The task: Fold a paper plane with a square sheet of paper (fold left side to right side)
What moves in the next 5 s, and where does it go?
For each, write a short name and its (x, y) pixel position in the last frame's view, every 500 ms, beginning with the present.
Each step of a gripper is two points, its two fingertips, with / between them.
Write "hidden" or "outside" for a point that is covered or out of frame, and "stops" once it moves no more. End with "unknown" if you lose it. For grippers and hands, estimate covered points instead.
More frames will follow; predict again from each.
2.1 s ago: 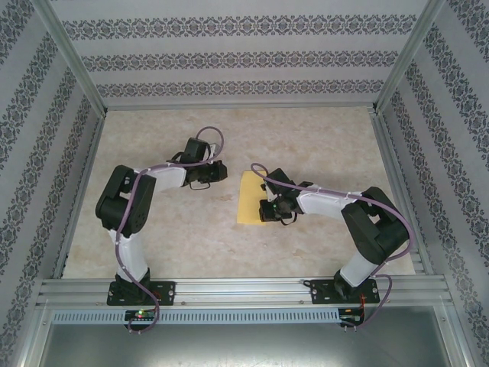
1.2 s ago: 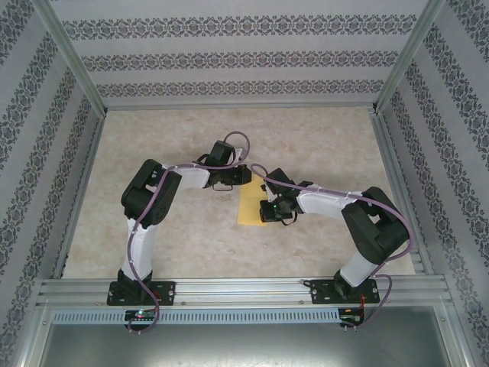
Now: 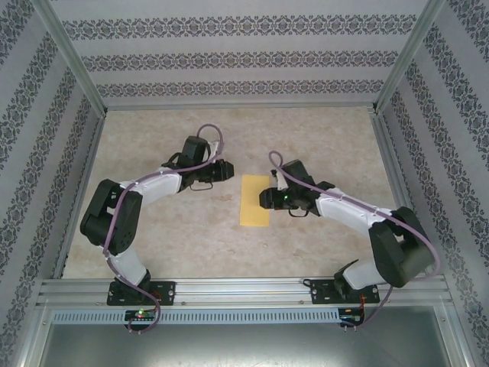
robot's left gripper: (231, 173)/(235, 172) (243, 203)/(245, 202) (241, 205)/(243, 204) (241, 205)/(242, 205) (241, 205)/(243, 205) (241, 205)/(243, 205) (230, 193)/(240, 194) (242, 216)/(255, 228) (253, 215)/(268, 228) (255, 213)/(270, 226) (263, 218)/(264, 219)
robot's right gripper: (262, 201)/(272, 201) (271, 197)/(288, 204) (271, 202)/(284, 208) (263, 216)/(273, 221) (261, 216)/(270, 221) (259, 215)/(267, 220) (256, 208)/(263, 214) (256, 191)/(262, 197) stops

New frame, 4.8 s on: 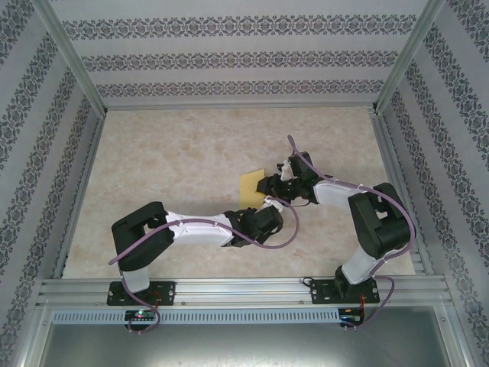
robot's left gripper: (259, 217)/(267, 224) (264, 217)/(264, 217) (251, 212)/(252, 212) (246, 208)/(246, 208) (244, 207)/(244, 208) (242, 207)/(242, 207) (242, 204)/(243, 204) stops
robot's right gripper: (256, 191)/(262, 197) (256, 192)/(263, 198) (267, 184)/(274, 188) (264, 214)/(264, 214) (266, 222)/(266, 222) stops

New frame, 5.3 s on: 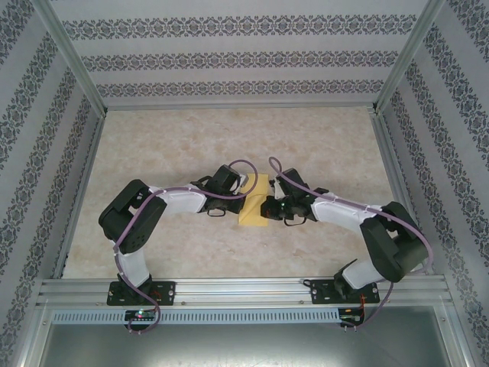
robot's left gripper: (241, 203)/(242, 203) (241, 203)/(242, 203) (241, 203)/(242, 203) (241, 203)/(242, 203) (241, 203)/(241, 203) (239, 202)/(243, 203) (239, 195)/(246, 197) (246, 219)/(251, 220) (245, 220)/(250, 221) stops
robot's right gripper: (262, 213)/(262, 213) (251, 203)/(251, 203) (249, 203)/(249, 203) (251, 205)/(251, 205) stops

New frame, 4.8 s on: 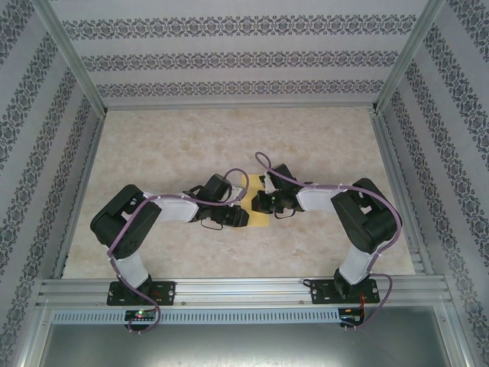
robot's left gripper: (244, 222)/(249, 222) (243, 226)/(247, 227) (243, 216)/(246, 217) (244, 220)/(248, 221) (243, 221)/(245, 221) (244, 221)/(246, 221) (244, 221)/(246, 222) (244, 222)/(245, 222) (244, 222)/(246, 222) (244, 221)/(246, 222) (251, 212)/(255, 213)
robot's right gripper: (253, 208)/(253, 208) (253, 208)/(253, 208) (253, 208)/(253, 208) (253, 208)/(253, 208) (254, 203)/(254, 203) (249, 210)/(249, 210) (247, 211)/(247, 211) (251, 208)/(251, 208) (259, 200)/(259, 200) (263, 198)/(263, 198) (262, 198)/(262, 198)

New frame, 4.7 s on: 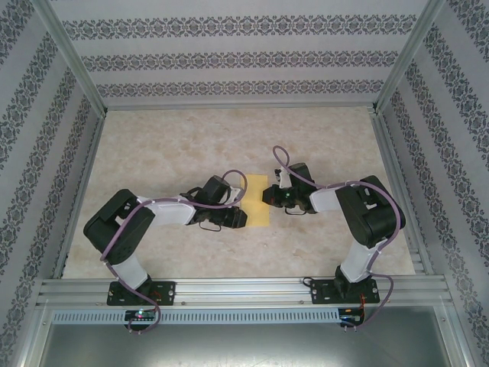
robot's left gripper: (242, 221)/(247, 222) (256, 213)/(260, 214) (253, 218)/(256, 218) (246, 223)/(249, 223) (246, 224)/(250, 224) (243, 205)/(251, 206) (249, 206)/(252, 206) (242, 202)/(248, 202) (243, 207)/(247, 207) (244, 200)/(245, 200) (241, 201)/(244, 201)
robot's right gripper: (262, 198)/(262, 198) (262, 198)/(262, 198) (262, 198)/(262, 198) (262, 198)/(262, 198) (262, 198)/(262, 198) (264, 185)/(272, 186) (272, 192)/(291, 194) (268, 196)/(284, 201) (266, 198)/(283, 202) (255, 203)/(269, 208) (244, 204)/(251, 207)

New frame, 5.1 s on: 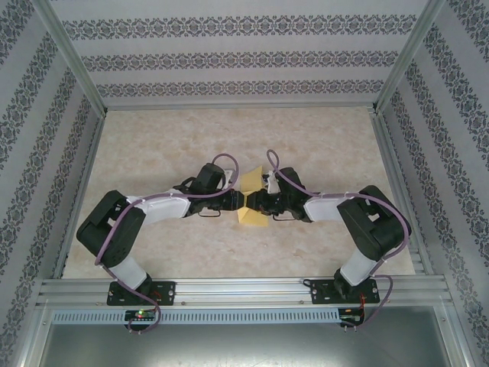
yellow folded paper: (253, 196) (253, 188) (261, 141) (252, 142) (247, 143) (244, 158) (233, 184) (232, 196) (233, 204) stops
robot's left gripper: (238, 201)/(244, 201) (207, 190)/(226, 188) (220, 167)/(228, 168) (239, 166)/(242, 169) (240, 166)/(241, 167) (232, 174)/(232, 174) (222, 198)/(222, 198) (217, 213)/(218, 213) (235, 214)/(241, 220) (237, 203)/(253, 210) (202, 208)/(216, 205)
robot's right gripper: (245, 204)/(248, 206) (250, 189)/(250, 189) (256, 155)/(256, 155) (243, 161)/(243, 161) (242, 162)/(242, 161) (269, 163)/(276, 161) (313, 177)/(341, 182) (323, 180)/(352, 186) (323, 182)/(352, 188) (306, 183)/(331, 188) (255, 189)/(263, 190)

